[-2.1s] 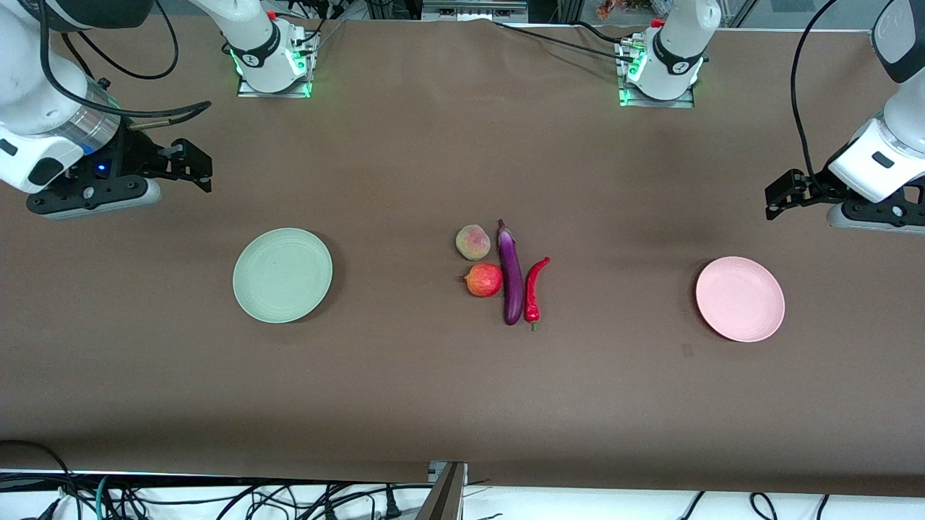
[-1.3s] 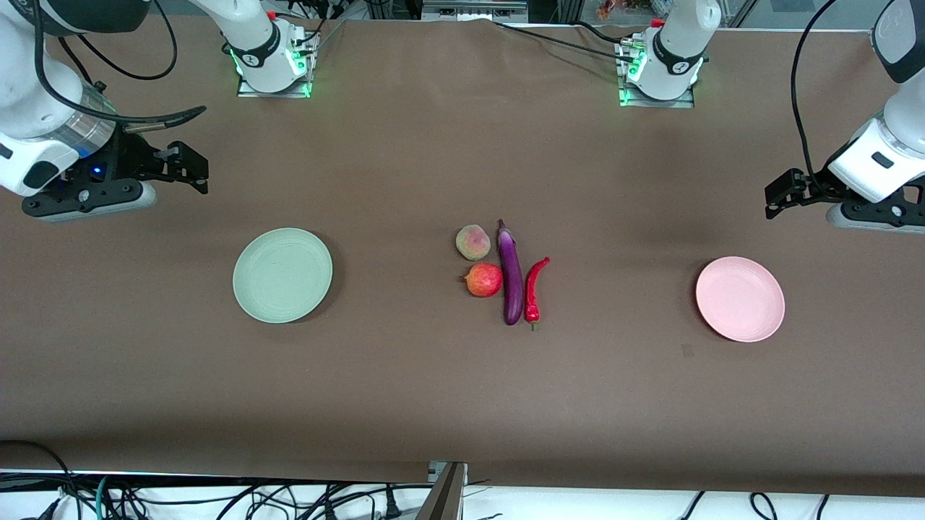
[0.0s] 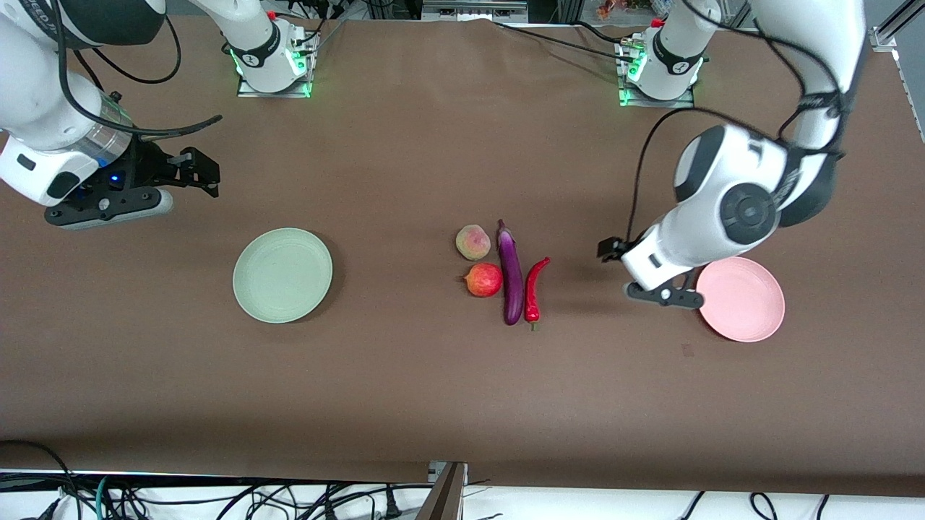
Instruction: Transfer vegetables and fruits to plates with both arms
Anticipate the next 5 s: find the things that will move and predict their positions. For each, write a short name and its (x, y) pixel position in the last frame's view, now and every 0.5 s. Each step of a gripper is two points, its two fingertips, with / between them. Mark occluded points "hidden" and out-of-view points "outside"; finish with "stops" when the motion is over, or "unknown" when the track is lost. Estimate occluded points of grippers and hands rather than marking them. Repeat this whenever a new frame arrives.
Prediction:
red chili pepper: (535, 292) (535, 292) (535, 292) (535, 292) (548, 290) (583, 287) (672, 286) (767, 287) (739, 295) hidden (741, 296)
robot's left gripper: (605, 257)/(649, 264) (548, 292)/(586, 282) (522, 309)/(556, 296) (521, 311)/(552, 300) (531, 313)/(547, 308) (569, 317)/(581, 315) (678, 313)/(691, 313) (752, 307)/(765, 310) (728, 305)/(760, 313) (646, 289)/(686, 301) (532, 276)/(569, 287)

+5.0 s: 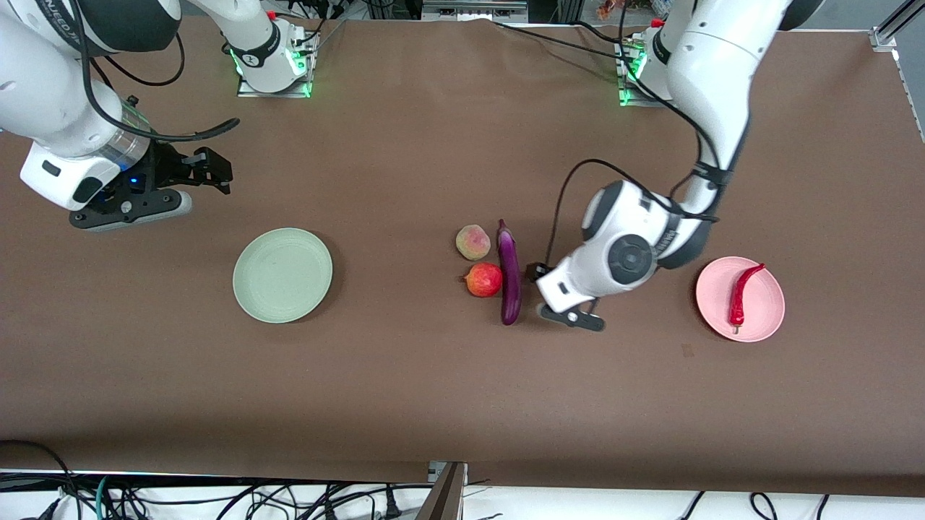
red chili pepper: (741, 296) (741, 296) (741, 296) (741, 296) (741, 296) hidden hidden (759, 300) stops
purple eggplant: (510, 274) (510, 274) (510, 276) (551, 290) (648, 298) (724, 301) (741, 285) (738, 274) (749, 281) stops
red pomegranate: (484, 280) (484, 280) (481, 279) (484, 280) (484, 280) (484, 280) (484, 282) (469, 287) (397, 301) (286, 297) (273, 287)
robot's left gripper: (534, 277)/(571, 287) (500, 256)/(535, 268) (501, 258)/(519, 264) (544, 273)/(557, 276) (653, 283)/(668, 286) (724, 287)/(739, 292) (741, 265)/(755, 271) (733, 261)/(768, 278) (738, 263)/(782, 286) (741, 231)/(796, 252) (760, 226)/(821, 231)
robot's right gripper: (168, 202)/(225, 190) (178, 206)/(233, 194) (267, 235)/(314, 218) (369, 230)/(414, 227) (458, 238)/(498, 241) (468, 267)/(507, 268) (470, 276)/(508, 276) (464, 288)/(498, 289) (384, 306)/(421, 303) (268, 298)/(303, 289) (252, 290)/(290, 279)

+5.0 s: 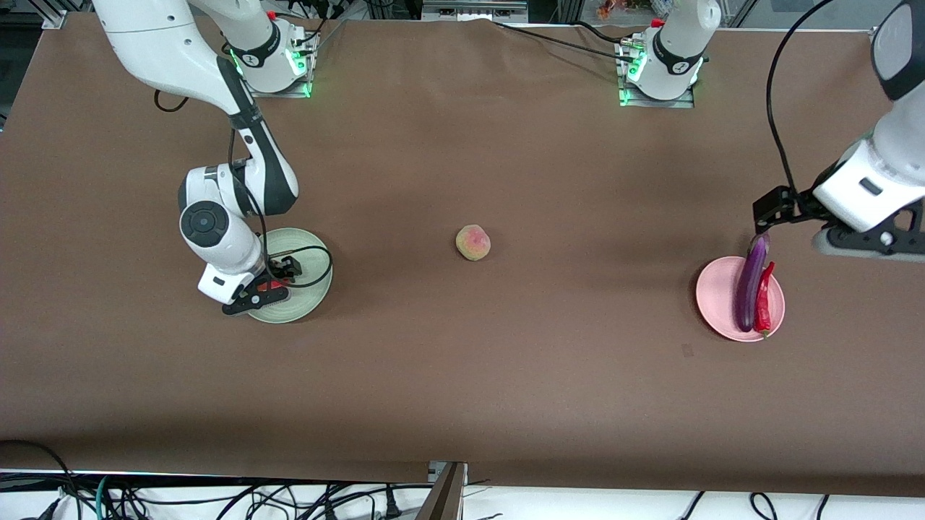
red pomegranate: (272, 287) (307, 285) (309, 286) (309, 286) (309, 286) (309, 286) (309, 286) (309, 286) (309, 286) (307, 284) (303, 280)
pale pink peach: (473, 241) (473, 241) (473, 241) hidden hidden hidden (403, 267) (269, 271) stops
robot's left gripper: (760, 227)/(821, 232) (776, 214)/(836, 215) (772, 214)/(831, 215) (774, 210)/(832, 211) stops
robot's right gripper: (252, 290)/(290, 279) (321, 268)/(363, 264) (442, 233)/(480, 240) (458, 242)/(495, 251) (464, 238)/(496, 245) (449, 252)/(478, 259) (390, 261)/(423, 265) (251, 270)/(287, 265) (238, 273)/(271, 268) (230, 280)/(271, 273) (217, 284)/(259, 272)

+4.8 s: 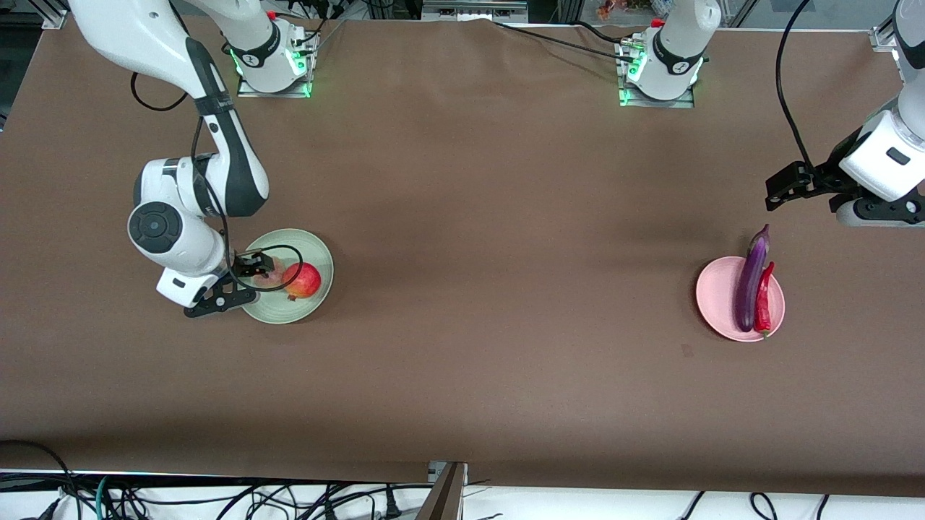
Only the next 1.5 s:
robot's right gripper: (222, 285)/(263, 274) (198, 268)/(245, 257) (158, 215)/(212, 205) (154, 171)/(209, 161)

